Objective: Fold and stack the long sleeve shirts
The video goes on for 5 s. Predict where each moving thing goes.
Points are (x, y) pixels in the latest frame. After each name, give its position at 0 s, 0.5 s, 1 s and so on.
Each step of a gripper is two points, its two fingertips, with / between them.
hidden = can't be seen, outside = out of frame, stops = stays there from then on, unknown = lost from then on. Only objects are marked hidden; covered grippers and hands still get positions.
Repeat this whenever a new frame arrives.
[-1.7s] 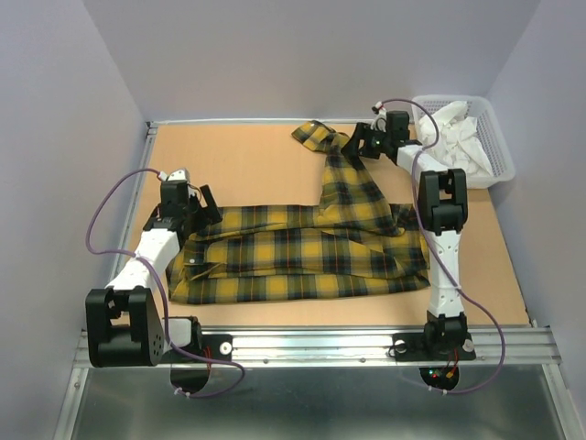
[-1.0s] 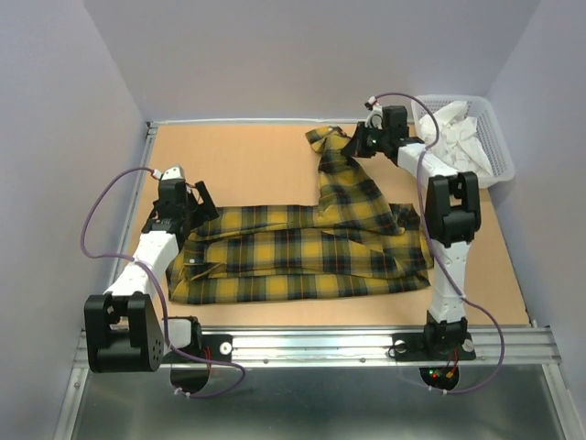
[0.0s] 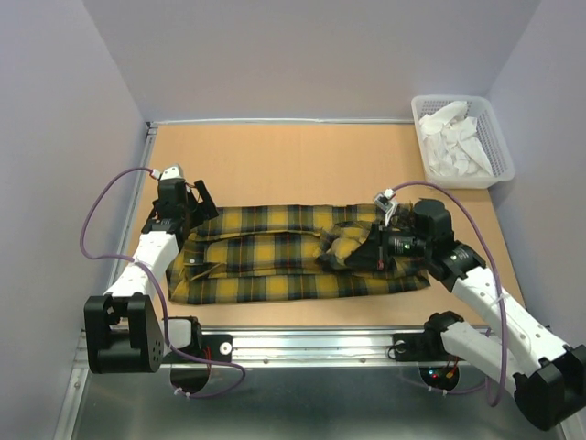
yellow plaid long sleeve shirt: (299, 253) (302, 255) (302, 256) (302, 255) (299, 225) (297, 225) stops
robot's left gripper: (187, 219)/(213, 208) (184, 218)/(211, 206) (208, 215)/(232, 203) (201, 224)/(222, 210) (188, 205)/(207, 188) (234, 175)/(262, 170) (319, 190)/(342, 202) (335, 208)/(353, 219) (344, 215)/(354, 222) (352, 223)/(352, 223) (336, 243)/(336, 243)
robot's right gripper: (343, 261)/(343, 261) (351, 284)/(362, 284) (362, 223)/(375, 225) (377, 215)/(386, 220) (365, 177)/(375, 183) (377, 173)/(395, 182) (378, 213)/(391, 220) (385, 213)/(399, 220) (387, 216)/(402, 224) stops

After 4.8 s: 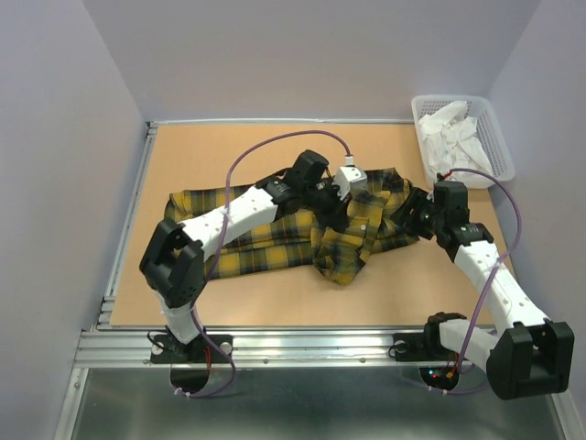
robot's left gripper: (349, 226)/(349, 226) (325, 256)/(325, 256) (303, 281)/(303, 281) (296, 279)/(296, 279) (325, 207)/(325, 207) (294, 135)/(294, 135) (261, 160)/(261, 160) (247, 160)/(247, 160) (240, 163)/(240, 163) (223, 202)/(223, 202) (211, 201)/(211, 201)
robot's right gripper: (392, 216)/(408, 223) (384, 207)/(398, 213) (372, 204)/(380, 207) (363, 213)/(370, 216) (369, 185)/(389, 191) (375, 191)/(397, 196) (360, 204)/(380, 205) (341, 228)/(355, 225) (349, 225)/(349, 225) (349, 203)/(349, 203) (343, 210)/(343, 210)

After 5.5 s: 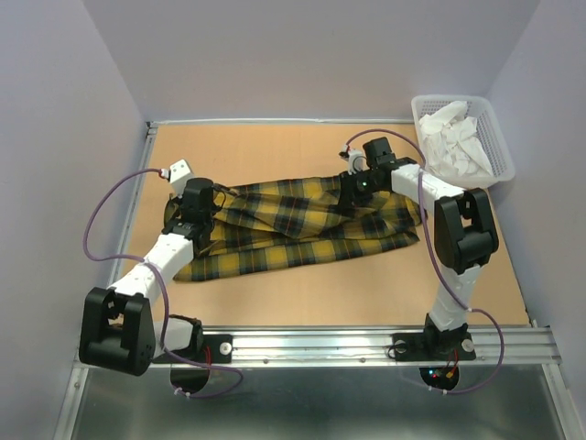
robot's left gripper: (201, 201)/(201, 201) (196, 207)/(196, 207) (179, 209)/(202, 192) (260, 205)/(287, 209) (288, 223)/(312, 236) (290, 244)/(313, 257) (265, 201)/(293, 203) (198, 210)/(221, 195) (195, 221)/(217, 209) (200, 222)/(213, 214) (208, 217)/(208, 217)
robot's right gripper: (337, 209)/(340, 208) (331, 205)/(349, 201) (344, 185)/(365, 182) (343, 194)/(358, 191) (344, 207)/(347, 206) (352, 206)/(354, 205) (329, 192)/(346, 191) (318, 198)/(335, 199) (319, 207)/(336, 208) stops

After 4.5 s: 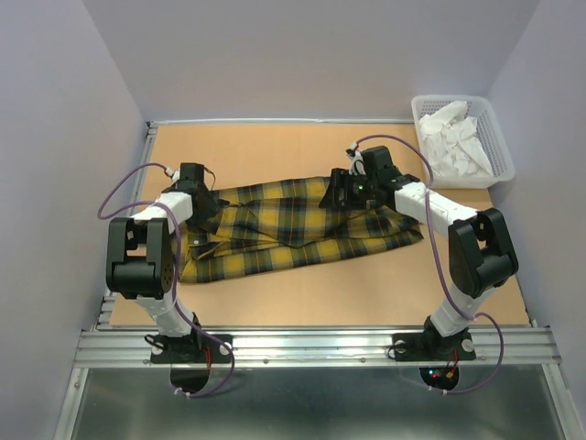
robot's left gripper: (200, 222)/(213, 214) (208, 217)/(208, 217) (199, 208)/(199, 208) (195, 216)/(200, 214) (232, 188)/(255, 183) (294, 228)/(311, 232) (292, 237)/(307, 240) (292, 237)/(307, 240) (291, 240)/(306, 242) (287, 240)/(301, 240) (273, 240)/(297, 240)
robot's right gripper: (319, 206)/(335, 207) (318, 205)/(335, 206) (319, 205)/(335, 206) (320, 208)/(337, 209) (320, 204)/(337, 207) (319, 196)/(336, 201) (349, 195)/(360, 203) (351, 181)/(363, 188) (304, 204)/(315, 212) (337, 197)/(346, 209) (367, 186)/(380, 197)

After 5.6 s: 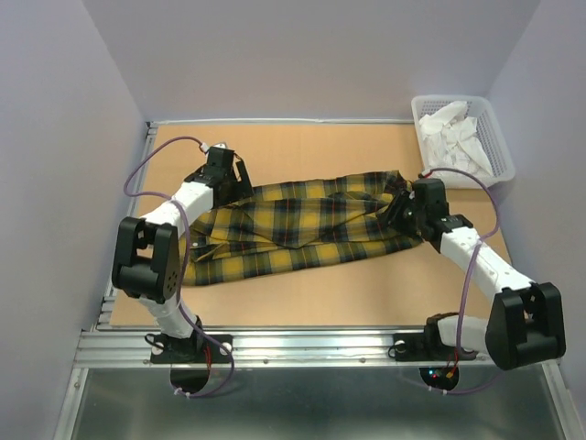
yellow plaid long sleeve shirt: (294, 227) (286, 222) (285, 223) (290, 225) (292, 225) (292, 225) (306, 229) (316, 232) stops
robot's left gripper: (223, 201)/(248, 194) (212, 210)/(234, 199) (215, 238)/(232, 222) (224, 252)/(245, 237) (217, 236)/(239, 228) (224, 239)/(245, 230) (254, 253)/(273, 245) (253, 260)/(276, 251) (245, 268)/(265, 262) (252, 274)/(264, 269) (251, 246)/(269, 241)
robot's right gripper: (378, 219)/(388, 225) (369, 232)/(379, 237) (346, 168)/(357, 171) (345, 164)/(363, 168) (333, 222)/(346, 224) (334, 224)/(344, 226) (364, 209)/(367, 210) (365, 201)/(379, 204) (357, 237)/(364, 239) (354, 253)/(358, 255) (327, 198)/(339, 201)

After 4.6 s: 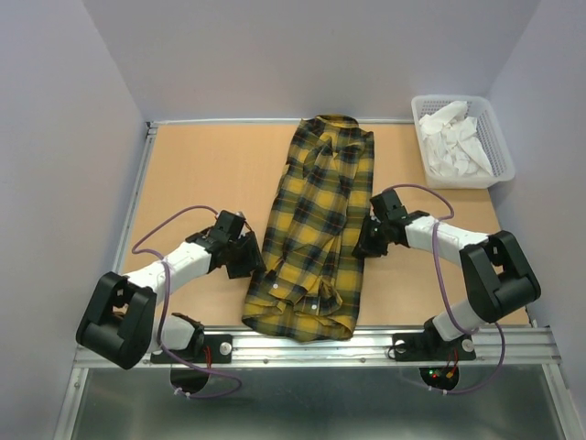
yellow plaid long sleeve shirt: (316, 232) (317, 232) (317, 233) (318, 233) (319, 230) (321, 227) stops
robot's left gripper: (249, 274)/(265, 268) (258, 241)/(271, 237) (272, 243)/(272, 243) (272, 258)/(272, 258) (272, 262)/(272, 262) (268, 270)/(268, 270) (253, 277)/(255, 276) (269, 239)/(285, 234) (348, 264)/(355, 267) (357, 294)/(361, 297) (353, 298)/(356, 300)
robot's right gripper: (354, 253)/(358, 254) (316, 188)/(329, 191) (267, 208)/(280, 210) (257, 214)/(269, 216) (272, 181)/(281, 185) (282, 159)/(291, 164) (287, 154)/(298, 159) (322, 150)/(337, 155) (345, 212)/(359, 219) (348, 228)/(361, 235) (345, 234)/(355, 241)

